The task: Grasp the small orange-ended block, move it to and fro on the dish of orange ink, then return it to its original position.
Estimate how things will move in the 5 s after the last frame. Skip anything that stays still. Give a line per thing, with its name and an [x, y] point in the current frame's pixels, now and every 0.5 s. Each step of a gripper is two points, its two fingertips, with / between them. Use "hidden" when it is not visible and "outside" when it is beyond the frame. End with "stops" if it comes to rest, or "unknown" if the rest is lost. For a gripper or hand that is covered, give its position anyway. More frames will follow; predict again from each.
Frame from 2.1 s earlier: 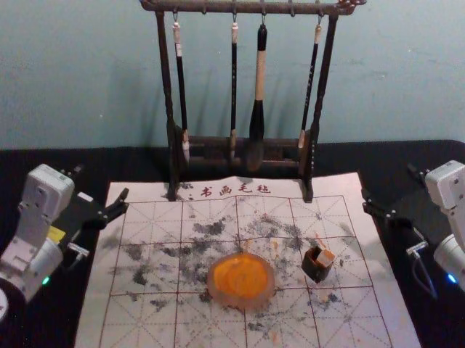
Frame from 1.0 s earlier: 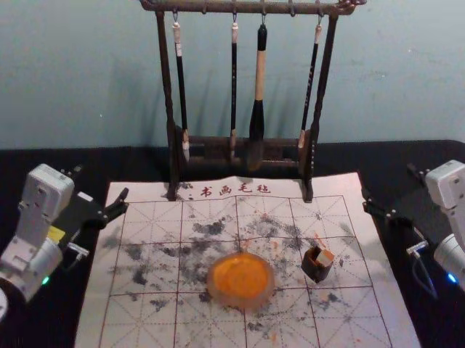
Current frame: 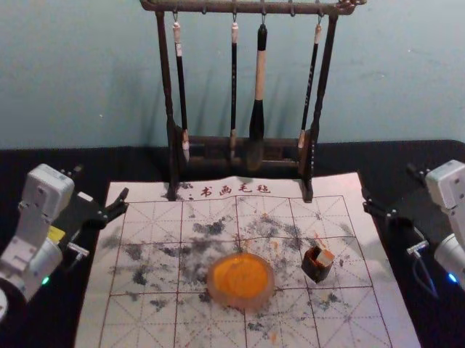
robot's right gripper: [366, 189]/[408, 166] [370, 192]/[411, 165] [354, 230]/[390, 196] [329, 262]/[358, 224] [319, 271]/[345, 233] [317, 272]/[343, 236] [317, 270]/[343, 235] [317, 271]/[343, 235] [319, 265]/[338, 239] [327, 257]/[333, 248] [330, 255]/[333, 251]

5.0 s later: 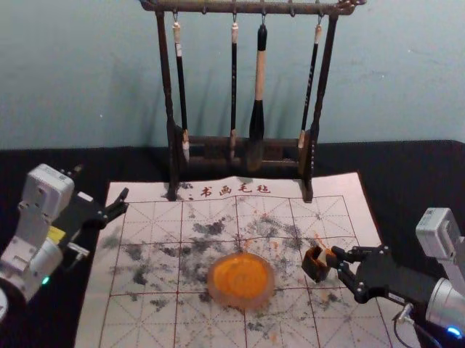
small orange-ended block: [322, 262] [322, 262] [323, 259] [324, 257] [324, 253] [318, 243] [306, 236] [276, 250] [257, 270] [247, 281] [243, 284]
robot's right gripper: [330, 255]/[333, 251] [330, 255]/[333, 251] [331, 254]/[334, 250] [331, 252]/[334, 248] [335, 247]/[337, 243] [337, 234]/[340, 230] [316, 229]/[319, 225] [284, 242]/[286, 237] [263, 265]/[265, 260] [253, 275]/[254, 270] [247, 276]/[248, 271]

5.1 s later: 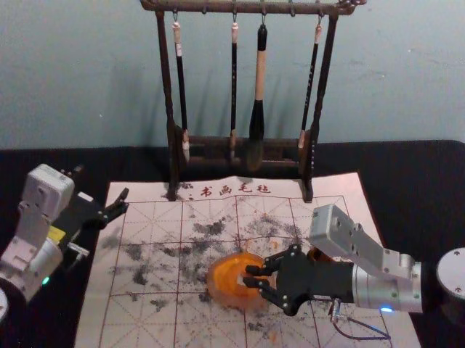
small orange-ended block: [242, 284] [243, 277] [244, 271] [245, 267] [247, 274] [249, 281] [247, 275] [246, 266] [257, 262] [261, 271] [251, 281]
robot's right gripper: [246, 277]/[247, 271] [241, 274]/[242, 268] [241, 264]/[243, 259] [252, 256]/[253, 252] [262, 265]/[264, 260] [255, 275]/[256, 270] [247, 271]/[248, 266] [251, 256]/[252, 251] [262, 253]/[264, 248] [266, 262]/[267, 257] [255, 274]/[256, 269]

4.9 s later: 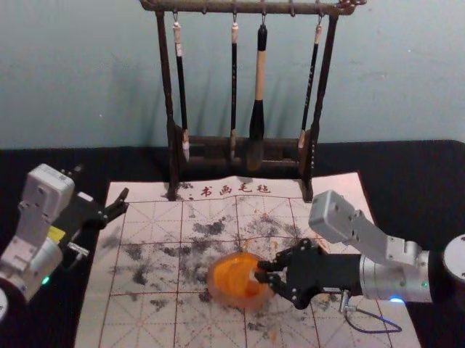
small orange-ended block: [254, 281] [243, 282] [239, 274] [244, 266] [254, 266] [255, 276] [249, 280] [246, 272] [246, 265] [258, 265] [257, 276]
robot's right gripper: [257, 272]/[259, 267] [247, 275]/[248, 269] [242, 266]/[244, 261] [248, 257]/[249, 252] [258, 255]/[260, 250] [260, 267]/[261, 262] [247, 276]/[249, 270] [241, 266]/[242, 261] [248, 254]/[250, 249] [262, 256]/[263, 251] [261, 269]/[262, 264]

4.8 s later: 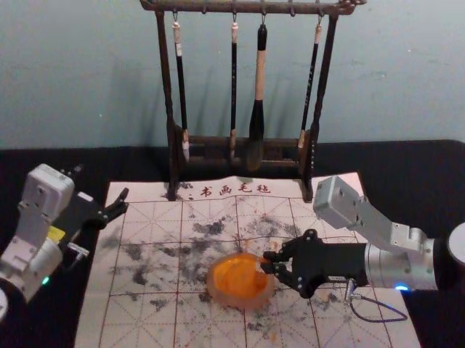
small orange-ended block: [261, 271] [252, 283] [249, 279] [245, 274] [246, 269] [252, 267] [257, 270] [272, 256] [310, 241] [319, 243] [329, 244]
robot's right gripper: [264, 263]/[265, 258] [255, 274]/[256, 268] [245, 275]/[246, 270] [242, 268]/[244, 263] [248, 259]/[249, 254] [255, 256]/[257, 251] [261, 260]/[262, 255] [277, 246]/[279, 241] [315, 232]/[317, 227] [334, 231]/[336, 227] [336, 236]/[338, 231]

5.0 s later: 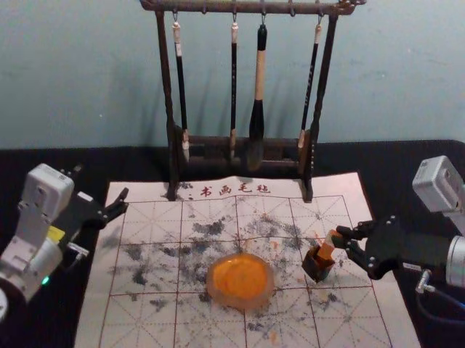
small orange-ended block: [329, 244] [326, 250] [322, 255] [319, 260] stops
robot's right gripper: [336, 236]/[338, 231] [333, 239]/[336, 235] [327, 247]/[329, 242] [323, 251]/[325, 247] [322, 253]/[324, 249] [322, 254]/[324, 249] [322, 254]/[324, 249] [315, 263]/[327, 240] [312, 272]/[331, 232] [315, 241]/[340, 204] [351, 220]/[386, 195]

